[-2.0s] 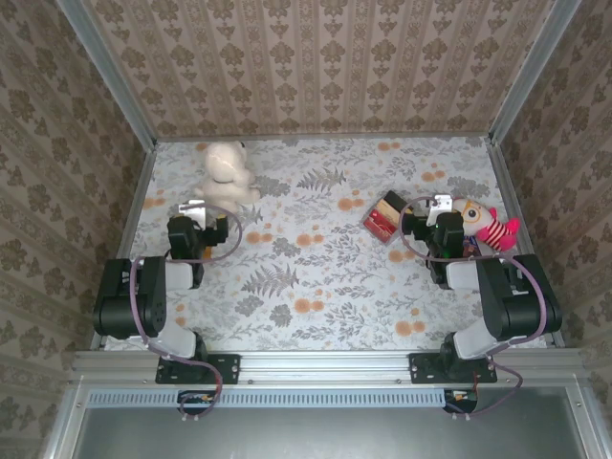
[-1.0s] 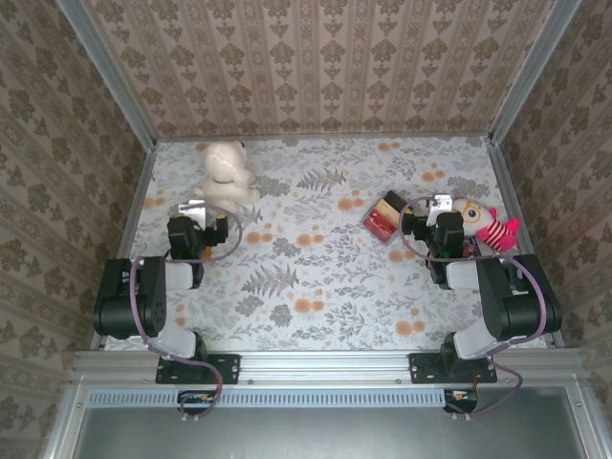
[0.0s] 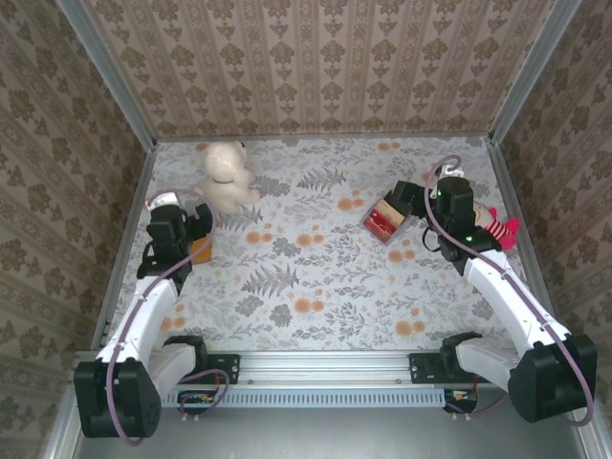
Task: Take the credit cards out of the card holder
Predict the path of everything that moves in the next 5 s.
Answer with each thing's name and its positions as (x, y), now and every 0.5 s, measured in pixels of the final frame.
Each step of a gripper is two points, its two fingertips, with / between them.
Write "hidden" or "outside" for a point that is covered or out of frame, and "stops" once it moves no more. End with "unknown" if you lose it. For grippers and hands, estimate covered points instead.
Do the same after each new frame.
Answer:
orange card holder: (198, 246) (198, 246) (198, 246) (208, 248) (249, 257) (261, 261) (261, 261) (260, 260) (277, 255) (324, 225) hidden
robot's left gripper: (166, 220)/(200, 208) (169, 260)/(198, 241) (177, 254)/(198, 238) (189, 245)/(204, 236) (233, 253)/(247, 247) (241, 251)/(252, 246) (244, 263)/(249, 259) (246, 264)/(250, 261) (235, 262)/(249, 254) (207, 259)/(236, 243) (203, 260)/(233, 244)
robot's right gripper: (402, 185)/(435, 194) (383, 194)/(413, 205) (376, 195)/(404, 207) (359, 205)/(386, 215) (324, 223)/(350, 229) (276, 262)/(295, 264) (270, 260)/(285, 263) (263, 259)/(271, 262) (281, 253)/(282, 254) (324, 225)/(326, 224) (331, 238)/(334, 235)

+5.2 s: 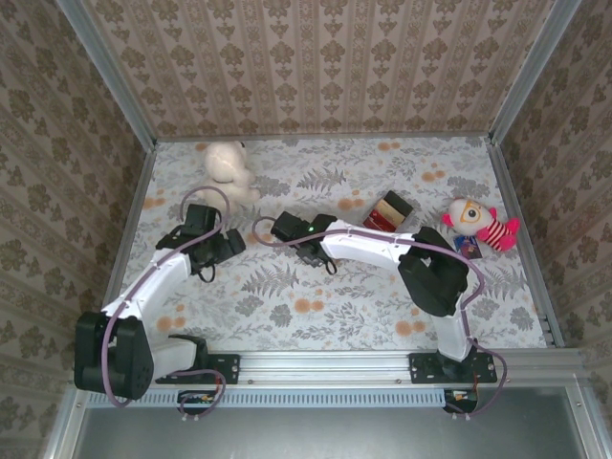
robot's left gripper: (205, 260)/(235, 245) (216, 255)/(247, 243) (271, 238)/(289, 235) (300, 236)/(311, 235) (306, 244)/(316, 243) (299, 251)/(307, 250) (299, 261)/(312, 259) (305, 253)/(318, 251) (309, 264)/(318, 262) (314, 268)/(321, 265) (316, 258)/(319, 257)
robot's right gripper: (321, 248)/(327, 242) (311, 253)/(326, 245) (330, 266)/(340, 266) (333, 267)/(343, 269) (328, 266)/(337, 268) (325, 259)/(333, 261) (331, 244)/(340, 246) (336, 254)/(345, 257) (331, 256)/(339, 259) stops

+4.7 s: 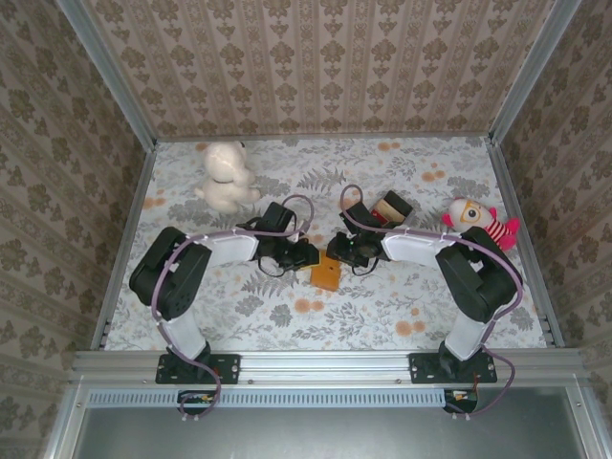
robot's left gripper: (315, 265)/(319, 263) (316, 258)/(318, 257) (316, 257)/(317, 257) (314, 256)/(316, 256) (311, 260)/(312, 259) (312, 262)/(313, 261) (312, 259)/(312, 259) (298, 262)/(314, 258) (270, 251)/(298, 243) (245, 244)/(273, 232) (248, 248)/(275, 236)
robot's right gripper: (330, 255)/(339, 258) (325, 260)/(339, 263) (326, 264)/(338, 266) (328, 262)/(339, 264) (344, 258)/(353, 260) (320, 265)/(329, 266) (339, 264)/(341, 264) (337, 266)/(347, 266) (335, 267)/(339, 267) (318, 248)/(321, 248) (319, 250)/(322, 250)

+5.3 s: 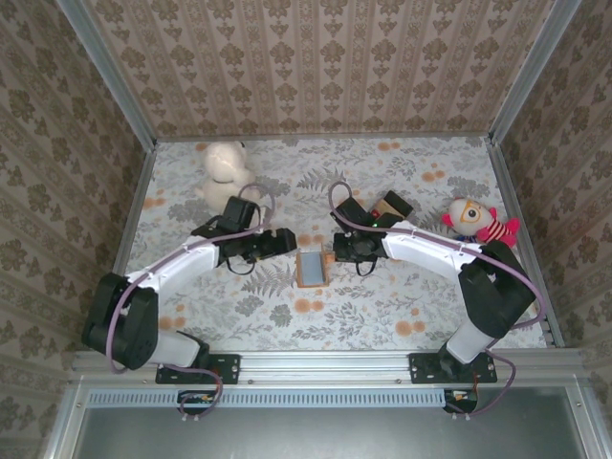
robot's left gripper: (270, 252)/(293, 245) (302, 262)/(313, 259) (305, 264)/(315, 262) (300, 264)/(312, 262) (293, 266)/(305, 263) (296, 267)/(305, 265) (302, 268)/(313, 266) (305, 267)/(316, 266) (305, 268)/(321, 266) (303, 264)/(330, 260) (303, 262)/(332, 259)
robot's right gripper: (341, 254)/(345, 254) (351, 261)/(354, 261) (350, 262)/(353, 262) stops

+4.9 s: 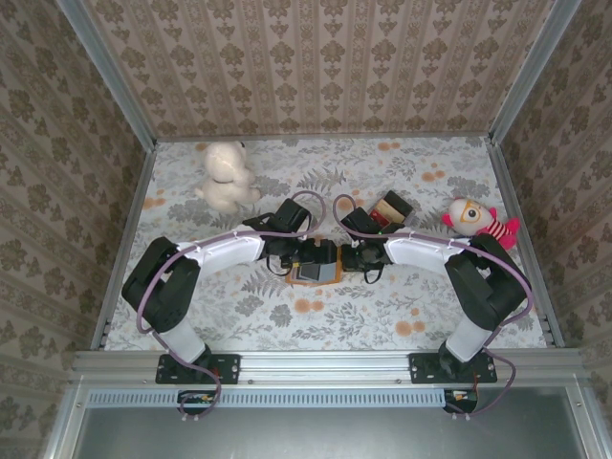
robot's left gripper: (304, 262)/(332, 259) (290, 258)/(318, 257) (291, 255)/(314, 253) (306, 255)/(313, 253) (323, 263)/(326, 262) (325, 256)/(330, 255) (293, 250)/(298, 249) (295, 260)/(299, 259) (296, 264)/(298, 263) (292, 263)/(295, 263) (297, 265)/(299, 264)
robot's right gripper: (347, 265)/(350, 265) (347, 265)/(351, 265) (348, 249)/(365, 250) (332, 248)/(342, 249) (334, 240)/(342, 242) (335, 248)/(342, 250) (322, 252)/(326, 254) (319, 263)/(323, 264) stops

